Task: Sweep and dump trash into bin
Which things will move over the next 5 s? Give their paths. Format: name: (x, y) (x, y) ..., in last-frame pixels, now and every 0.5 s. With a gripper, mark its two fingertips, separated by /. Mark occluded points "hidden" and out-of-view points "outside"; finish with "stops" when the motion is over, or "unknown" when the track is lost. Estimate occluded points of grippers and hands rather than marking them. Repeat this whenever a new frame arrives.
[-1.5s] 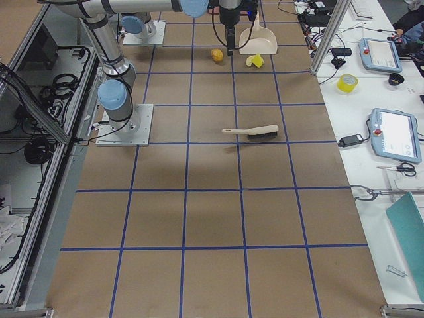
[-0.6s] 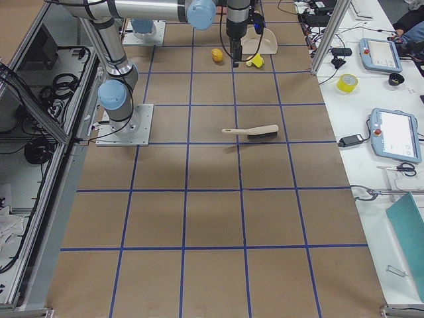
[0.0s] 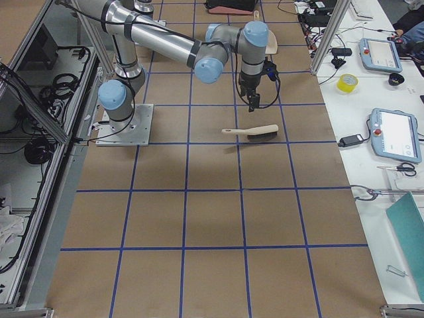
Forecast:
beige hand brush with black bristles: (254, 132) (254, 132) (254, 132) (254, 132) (254, 132) (253, 131) (253, 129) (253, 121) (252, 107) (250, 89) (247, 70)
robot's left gripper: outside/(242, 3) (260, 8)/(247, 10) (264, 16)/(251, 17) (264, 23)/(251, 23) (262, 28)/(250, 29) (259, 34)/(247, 34) (256, 35)/(248, 35) (253, 34)/(252, 34) stops
robot's right gripper: (243, 96)/(250, 111) (241, 113)/(248, 127) (237, 121)/(245, 135) (234, 124)/(240, 139) (232, 127)/(238, 140) (233, 129)/(237, 139) (232, 131)/(234, 136) (232, 127)/(233, 131) (235, 104)/(235, 107) (233, 83)/(233, 86) (230, 68)/(230, 71)

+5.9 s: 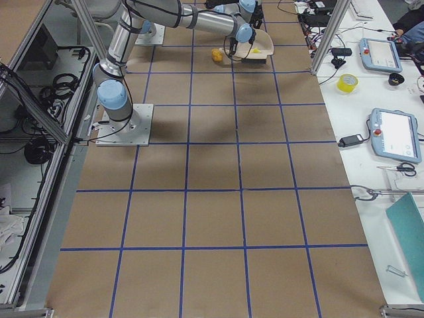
beige hand brush with black bristles: (244, 56) (246, 47) (244, 43) (235, 49) (226, 56) (215, 56) (212, 55) (214, 55) (216, 47) (219, 39) (226, 41)
beige dustpan: (254, 40) (254, 40) (252, 39) (247, 36) (242, 32) (233, 32) (227, 33) stops
yellow sponge piece: (254, 52) hidden hidden hidden (241, 35) (233, 35) (227, 36) (223, 38) (225, 36) (228, 34) (229, 33)
robot's left gripper: (251, 36)/(249, 36) (250, 36)/(249, 36) (250, 36)/(249, 36) (248, 30)/(247, 30) (243, 24)/(242, 24) (233, 24)/(232, 24) (227, 25)/(225, 25) stops
robot's right gripper: (230, 53)/(230, 56) (231, 40)/(230, 44) (231, 38)/(230, 41) (230, 48)/(229, 51) (213, 52)/(212, 54) (197, 50)/(196, 52) (195, 54)/(194, 56) (200, 50)/(199, 53) (203, 36)/(202, 39) (205, 26)/(204, 29) (207, 31)/(205, 34)

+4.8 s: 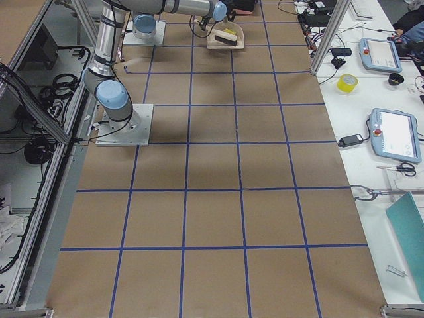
beige hand brush with black bristles: (220, 34) (233, 48) (246, 62) (258, 78) (261, 103) (263, 122) (262, 126) (261, 129) (260, 132) stops
robot's left gripper: (226, 28)/(224, 27) (228, 26)/(226, 26) (230, 18)/(229, 18) outside outside outside outside outside outside outside outside
robot's right gripper: (206, 27)/(204, 30) (210, 34)/(209, 36) (226, 46)/(225, 49) (239, 78)/(238, 82) (242, 109)/(241, 114) (243, 119)/(243, 123) (242, 127)/(242, 131) (241, 128)/(241, 133) (239, 129)/(240, 133) (240, 131)/(240, 135) (242, 129)/(242, 136)

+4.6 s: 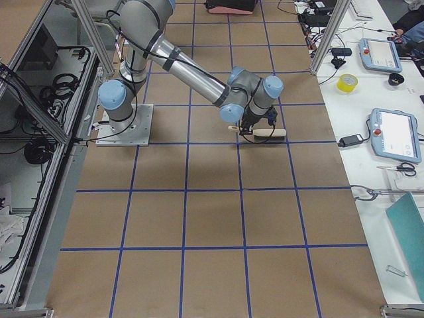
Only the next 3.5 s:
beige dustpan: hidden hidden hidden (259, 30) (256, 36) stops
robot's left gripper: outside outside (258, 3)/(257, 4) (257, 23)/(255, 23) (255, 30)/(253, 30) (255, 30)/(252, 30) (258, 23)/(248, 24) (252, 10)/(242, 12)
robot's right gripper: (240, 130)/(241, 135) (242, 128)/(243, 137) (244, 123)/(245, 138) (249, 112)/(250, 127) (249, 75)/(251, 89) (241, 49)/(242, 62) (238, 46)/(239, 59) (235, 46)/(236, 60)

